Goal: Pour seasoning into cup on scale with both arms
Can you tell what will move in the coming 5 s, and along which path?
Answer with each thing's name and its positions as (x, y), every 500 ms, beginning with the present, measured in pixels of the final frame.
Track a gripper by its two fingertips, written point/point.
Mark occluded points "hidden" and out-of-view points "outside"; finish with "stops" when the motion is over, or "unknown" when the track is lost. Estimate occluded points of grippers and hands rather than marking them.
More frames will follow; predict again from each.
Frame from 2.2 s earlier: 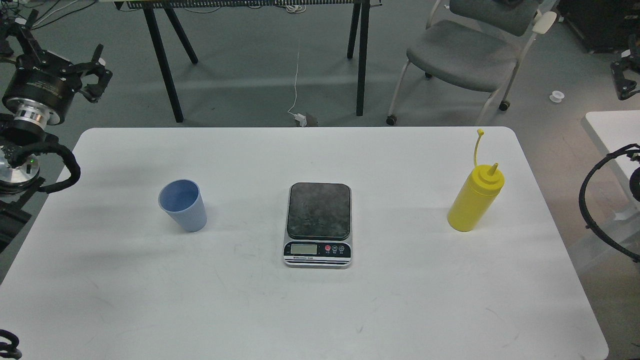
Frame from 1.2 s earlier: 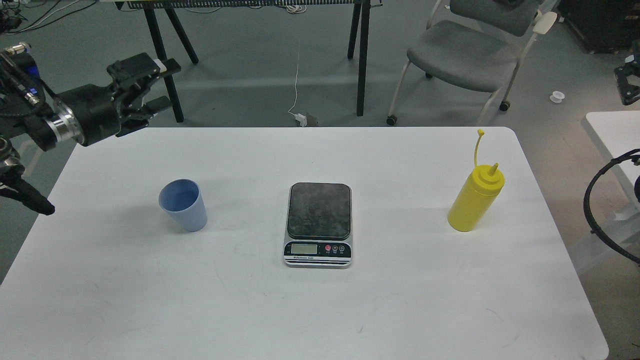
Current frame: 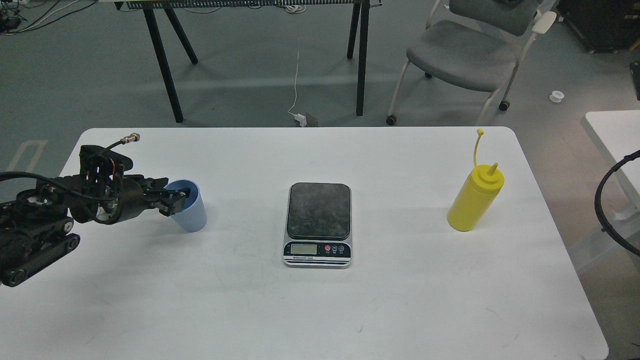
blue plastic cup: (183, 205) (184, 202) (235, 166) (296, 179) (319, 192) (320, 195) stops
robot's left gripper: (185, 190)/(175, 184) (175, 189)/(175, 189) (223, 150)/(223, 150) (306, 167)/(306, 167) (311, 178)/(309, 176) (331, 185)/(311, 168) (334, 65)/(306, 82) outside outside/(176, 19) stops
robot's right gripper: outside outside outside outside outside outside outside outside outside/(583, 212) (551, 211)/(503, 213) (523, 192)/(478, 199)

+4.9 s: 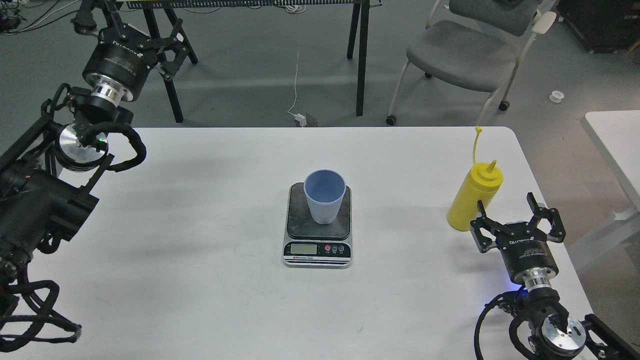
yellow squeeze bottle: (475, 197) (472, 194) (487, 180) (509, 162) (478, 124) (396, 114) (314, 103) (327, 112) (398, 69) (463, 64) (462, 115)
robot's left gripper: outside/(176, 21) outside/(175, 18) outside/(175, 16) outside/(173, 15) outside/(164, 12) outside/(163, 23) outside/(163, 28) outside/(164, 27) outside/(163, 27) outside/(169, 27) outside/(175, 30)
robot's right gripper: (530, 194)/(485, 201) (506, 195)/(463, 201) (491, 175)/(460, 179) (506, 151)/(485, 154) (495, 44)/(481, 61) (330, 81)/(340, 86) (289, 133)/(302, 125) (300, 143)/(313, 135) (348, 56)/(356, 64) (451, 37)/(438, 57) (492, 106)/(469, 114)

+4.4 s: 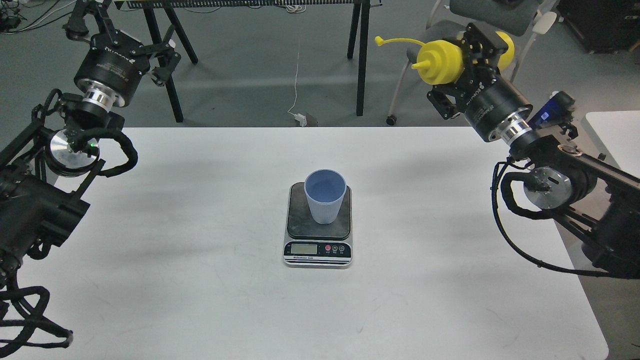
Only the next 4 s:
yellow squeeze bottle: (463, 58) (462, 109) (462, 160) (461, 198) (465, 203) (469, 209) (472, 215) stops
robot's left gripper: outside/(169, 27) outside/(174, 30) outside/(176, 31) outside/(177, 32) outside/(177, 32) outside/(181, 32) outside/(181, 31) outside/(174, 30) (122, 30)/(172, 59)
robot's right gripper: (441, 32)/(430, 53) (493, 97)/(470, 106) (483, 150)/(460, 155) (473, 171)/(449, 174) (477, 182)/(448, 186) (489, 195)/(446, 201) (510, 224)/(465, 231) (624, 200)/(570, 219) outside/(623, 81)

